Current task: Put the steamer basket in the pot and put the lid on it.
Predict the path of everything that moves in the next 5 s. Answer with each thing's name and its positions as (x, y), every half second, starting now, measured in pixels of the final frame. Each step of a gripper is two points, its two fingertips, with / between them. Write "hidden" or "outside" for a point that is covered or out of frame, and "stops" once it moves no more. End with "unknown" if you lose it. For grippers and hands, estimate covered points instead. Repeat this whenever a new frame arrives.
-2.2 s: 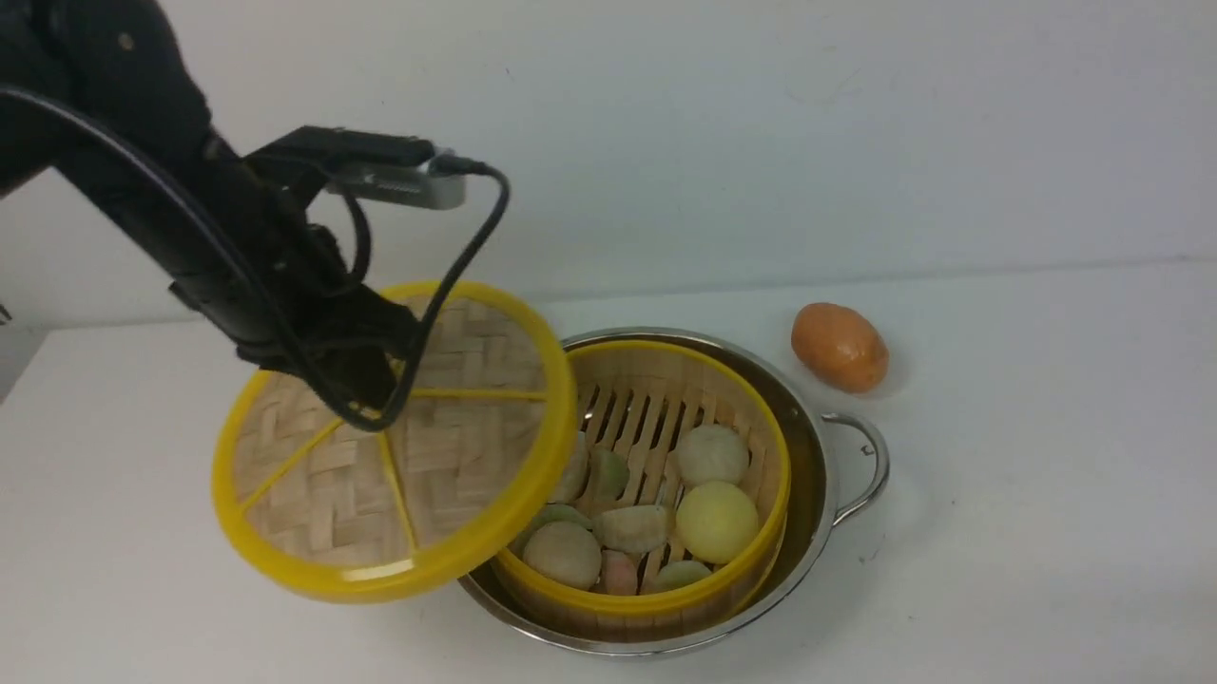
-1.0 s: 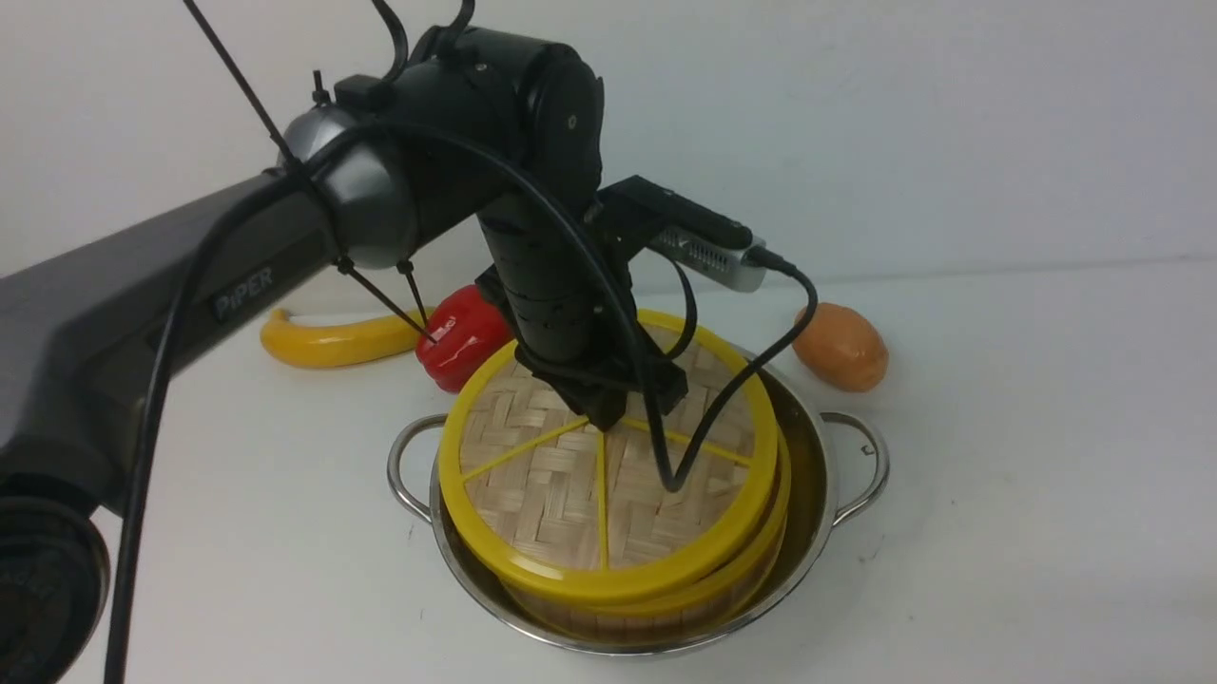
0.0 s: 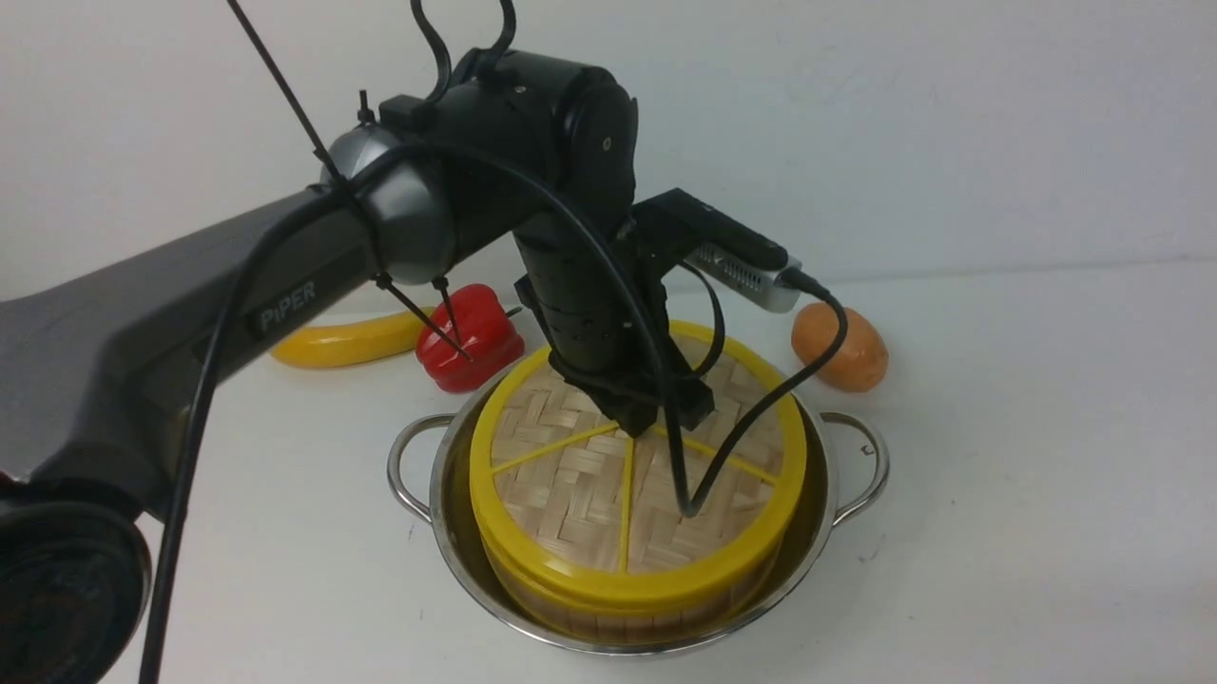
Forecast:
robot's left gripper: (650, 410)/(663, 419) (641, 416)/(656, 426) (638, 403)/(655, 415) (629, 408)/(658, 431) (629, 386)/(658, 409) (634, 404)/(662, 427) (666, 397)/(696, 419) (673, 384)/(701, 407) (680, 352)/(709, 374) (652, 354)/(681, 376) (632, 347)/(665, 366)

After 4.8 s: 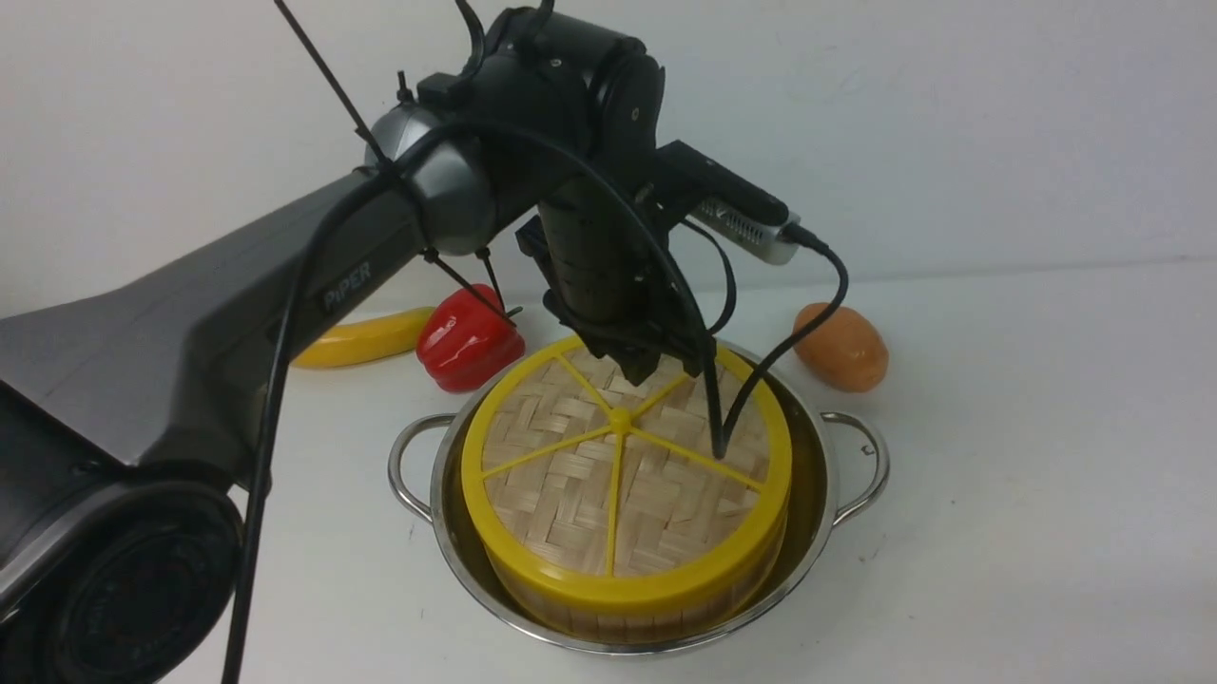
robot's left gripper: (633, 347)/(664, 368) (630, 348)/(663, 367) (621, 372)/(655, 389) (644, 335)/(684, 347) (645, 371)/(684, 385) (649, 399)/(687, 413) (625, 397)/(661, 412) (636, 402)/(656, 410) (634, 401)/(654, 409) (643, 405)/(662, 412) (646, 395)/(666, 403)

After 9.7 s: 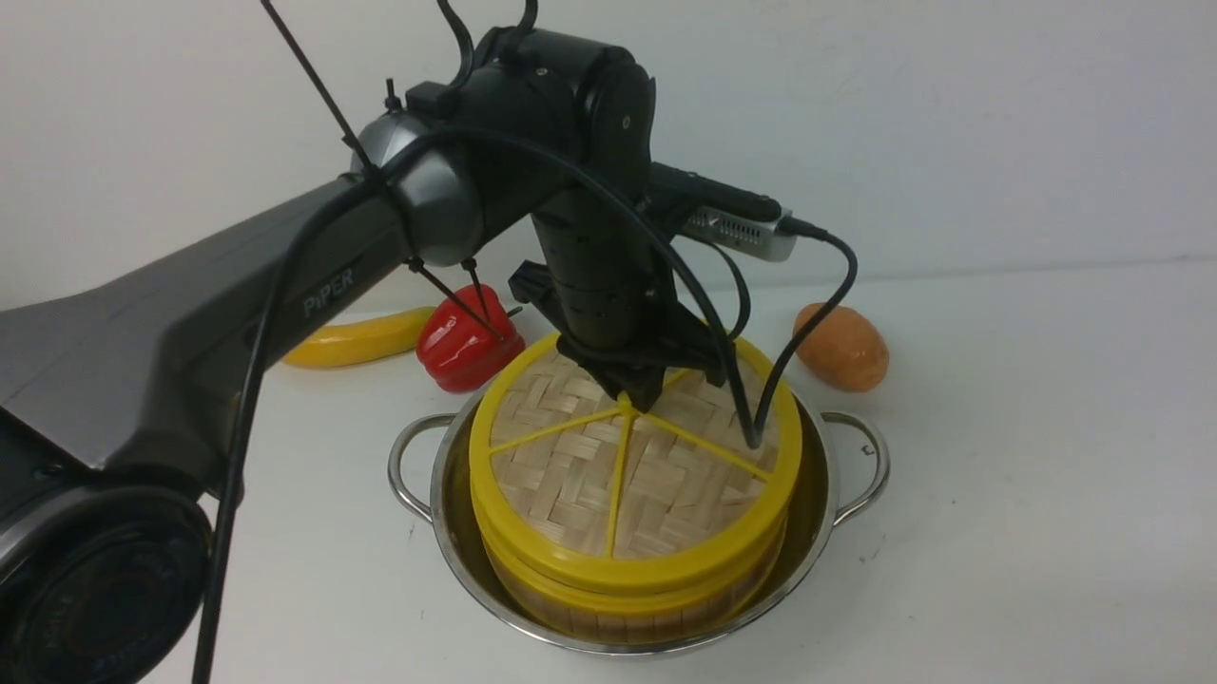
yellow-rimmed woven bamboo lid: (635, 456) (635, 457) (637, 458) (632, 459) (608, 472) (614, 475) (618, 475) (623, 474) (634, 455) (637, 456) (639, 433)
robot's left gripper: (654, 388)/(671, 394) (663, 392)/(680, 397) (656, 389)/(673, 395) (656, 378)/(673, 383) (628, 406)/(646, 412) (631, 414)/(648, 420) (638, 410)/(654, 417) (646, 413)/(662, 419) (652, 398)/(668, 404) (656, 389)/(673, 396) (656, 365)/(673, 371)

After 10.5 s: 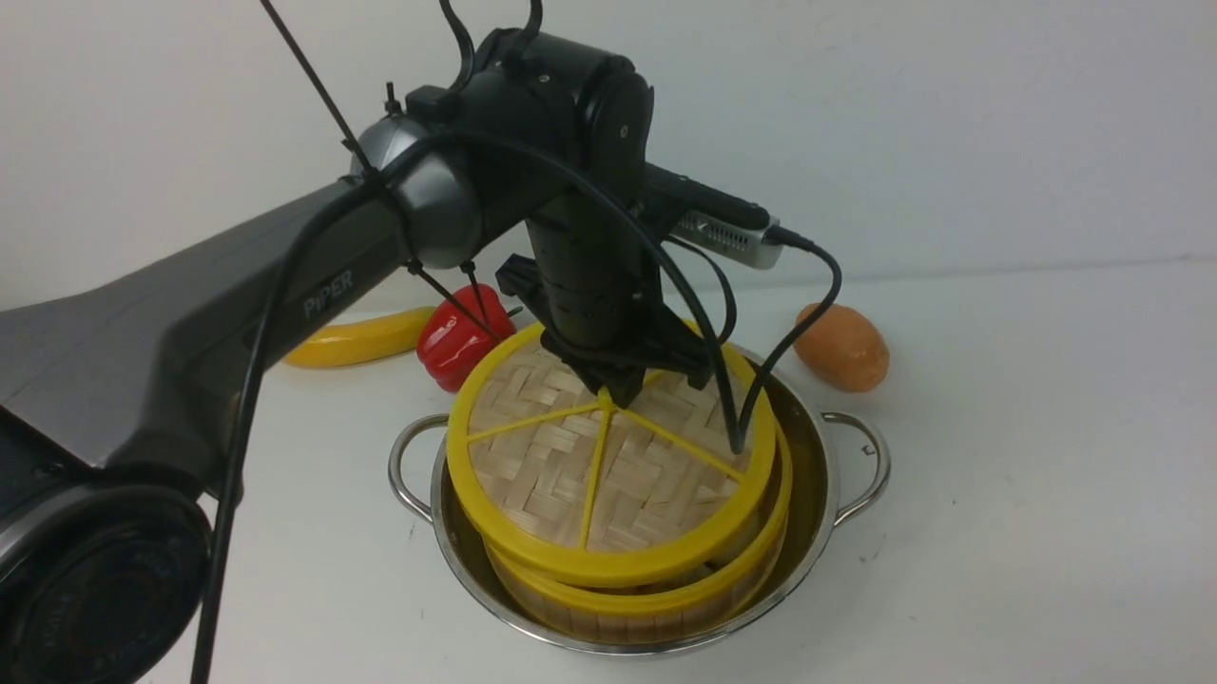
yellow-rimmed woven bamboo lid: (610, 447) (627, 458) (631, 464) (631, 466) (632, 467) (629, 477) (626, 486) stops
robot's left gripper: (637, 386)/(653, 393) (647, 391)/(665, 398) (649, 391)/(676, 402) (644, 391)/(681, 406) (657, 407)/(695, 420) (641, 421)/(680, 434) (617, 397)/(659, 411) (663, 277)/(702, 285) (673, 130)/(708, 135) outside (93, 178)/(138, 177)

